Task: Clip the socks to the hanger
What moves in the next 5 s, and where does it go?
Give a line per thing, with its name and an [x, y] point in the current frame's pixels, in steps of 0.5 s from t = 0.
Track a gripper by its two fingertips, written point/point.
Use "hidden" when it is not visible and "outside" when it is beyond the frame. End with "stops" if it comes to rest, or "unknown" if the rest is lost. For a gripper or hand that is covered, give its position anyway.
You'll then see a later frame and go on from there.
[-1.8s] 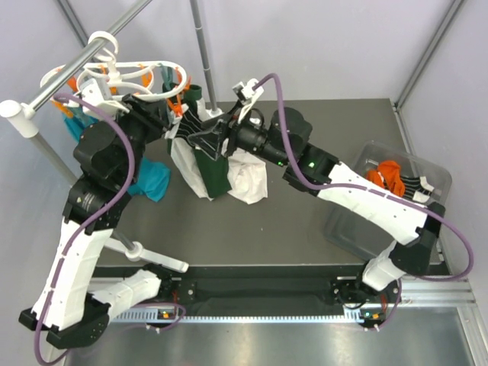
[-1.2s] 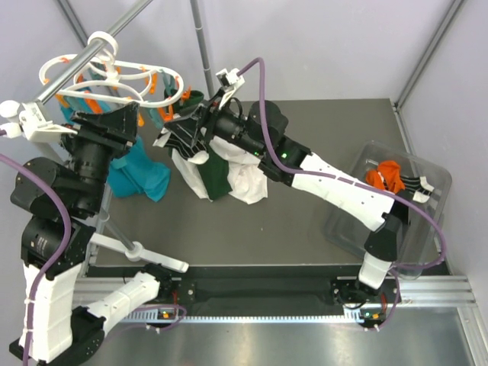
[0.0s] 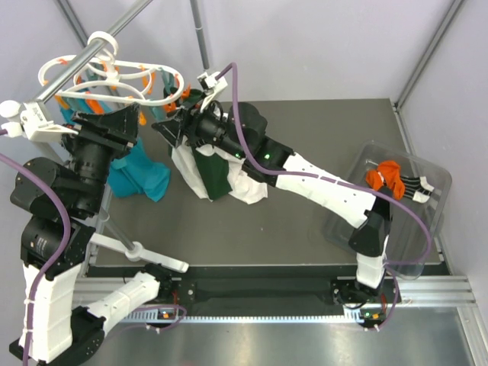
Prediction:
robot's left gripper: [127, 111]/[136, 104] [127, 111]/[136, 104] [141, 115]/[149, 109] [153, 114]/[164, 106] [155, 114]/[168, 105] [156, 114]/[171, 104] [161, 109]/[166, 105] [159, 108]/[165, 105] [162, 109]/[167, 106] [164, 110]/[169, 107] [167, 110]/[172, 106]
robot's right gripper: [151, 124]/[165, 115] [152, 123]/[161, 117] [158, 121]/[158, 121] [167, 124]/[167, 124] [169, 124]/[170, 124] [171, 123]/[171, 123] [170, 123]/[171, 122] [255, 127]/[279, 120] [394, 155]/[412, 163] [423, 184]/[428, 193] [411, 188]/[416, 200]

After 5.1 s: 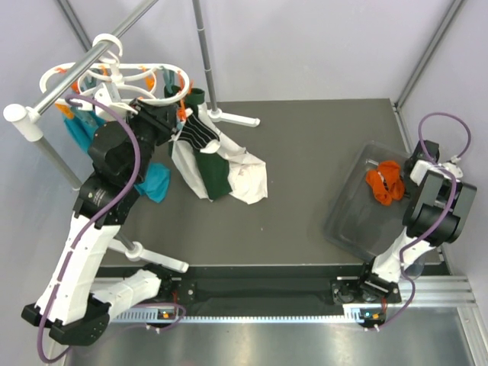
black and white striped sock: [195, 133] [195, 133] [193, 133] [194, 135] [192, 138] stops
black and white striped sock: [410, 188] [410, 188] hidden hidden [320, 146] [256, 184] [257, 207] [266, 219] [265, 240] stops
orange sock: [378, 187] [376, 188] [367, 188] [366, 188] [366, 188] hidden hidden [366, 188] stops
robot's left gripper: [169, 109]/[174, 106] [166, 111]/[170, 107] [166, 111]/[171, 107] [167, 111]/[172, 107] [164, 115]/[169, 111] [163, 115]/[168, 112] [163, 117]/[168, 114] stops
robot's right gripper: [410, 187]/[415, 199] [412, 188]/[414, 191] [411, 180]/[412, 182] [443, 160]/[443, 160] [350, 135]/[350, 135] [262, 173]/[262, 173] [232, 165]/[232, 165] [247, 196]/[247, 196] [258, 234]/[263, 230] [253, 226]/[259, 220] [247, 230]/[251, 222]

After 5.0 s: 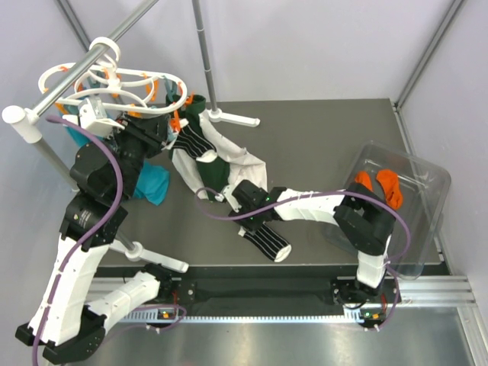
black and white striped sock: [265, 241] [264, 240] [227, 216] [197, 193] [184, 184] [185, 182] [184, 180] [181, 176] [179, 174] [178, 173] [186, 161]
robot's left gripper: [161, 119]/[166, 116] [161, 119]/[166, 116] [161, 121]/[165, 118] [162, 121]/[166, 118] [162, 122]/[166, 118] [162, 122]/[166, 118] [162, 122]/[166, 118] [162, 122]/[166, 118] [162, 122]/[166, 119] [161, 122]/[167, 118] [157, 134]/[173, 124]
robot's right gripper: [246, 230]/[251, 222] [246, 227]/[246, 227] [220, 208]/[220, 208] [189, 176]/[189, 176] [173, 164]/[173, 164] [175, 162]/[175, 162] [176, 157]/[176, 157] [171, 153]/[171, 153] [169, 152]/[169, 152] [168, 150]/[168, 150] [168, 146]/[168, 146]

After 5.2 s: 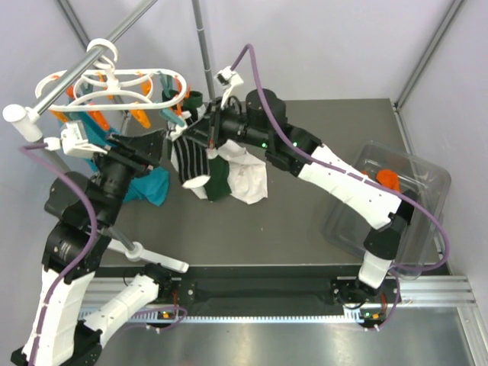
black and white striped sock: [192, 137] [189, 134] [184, 138] stops
black and white striped sock: [190, 156] [207, 138] [210, 138] [220, 161] [231, 183] [257, 185] [287, 181] [328, 201] [352, 218] stops
robot's left gripper: [150, 136]/[164, 129] [138, 135]/[154, 128] [139, 126]/[158, 116] [130, 120]/[149, 112] [146, 123]/[169, 117] [141, 128]/[165, 124] [145, 127]/[170, 124] [132, 127]/[159, 123] [118, 130]/[141, 125] [111, 125]/[130, 121] [109, 127]/[127, 123]
robot's right gripper: [183, 133]/[183, 133] [203, 96]/[203, 96] [202, 116]/[202, 116] [212, 144]/[212, 144] [220, 170]/[220, 170] [226, 173]/[226, 173] [246, 170]/[246, 170] [346, 179]/[346, 179] [274, 169]/[292, 162] [159, 136]/[168, 128] [148, 135]/[159, 126]

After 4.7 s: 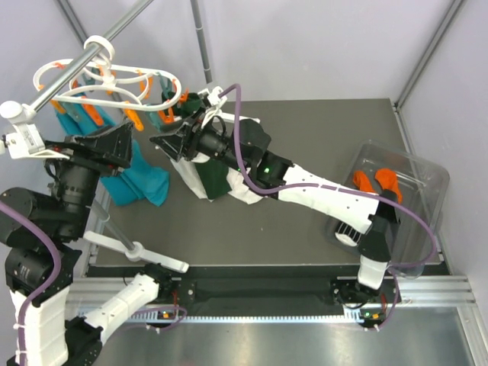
black and white striped sock: [185, 140] [185, 140] [185, 137] [185, 140] [185, 138] [203, 132] [201, 141] [197, 133] [197, 128] [194, 133] [196, 134]
white round clip hanger: [108, 84] [108, 84] [107, 84] [107, 83] [107, 83] [121, 87] [120, 90] [117, 91] [113, 90] stops
robot's left gripper: [111, 125]/[129, 121] [110, 127]/[128, 123] [116, 128]/[132, 124] [120, 129]/[135, 124] [126, 127]/[137, 119] [153, 122]/[164, 111] [161, 122]/[174, 109] [168, 112]/[173, 107] [166, 110]/[170, 106] [163, 110]/[167, 106] [164, 113]/[169, 109]
robot's right gripper: [150, 138]/[159, 129] [147, 132]/[158, 122] [147, 131]/[158, 122] [147, 123]/[150, 120] [146, 126]/[148, 124] [167, 122]/[169, 120] [167, 129]/[169, 127] [169, 128]/[171, 126] [203, 141]/[216, 131] [345, 177]/[350, 178] [356, 205]/[364, 211]

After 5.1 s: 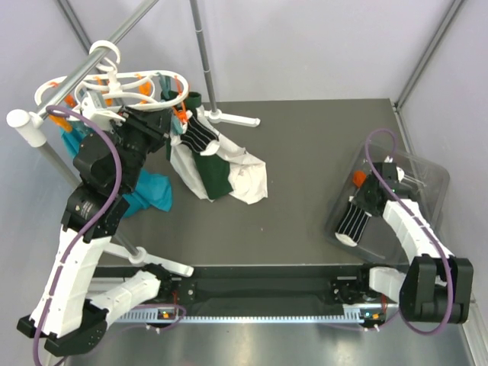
black and white striped sock: [355, 219] [352, 216] [350, 205] [284, 196] [232, 185] [210, 175] [202, 175] [201, 173] [201, 170] stops
robot's right gripper: [355, 204]/[364, 210] [349, 209]/[358, 214] [360, 207]/[360, 207] [290, 183]/[290, 183] [213, 164]/[213, 164] [203, 166]/[203, 166] [195, 165]/[195, 165] [193, 163]/[193, 163] [194, 162]/[194, 162] [193, 156]/[193, 156] [188, 155]/[188, 155]

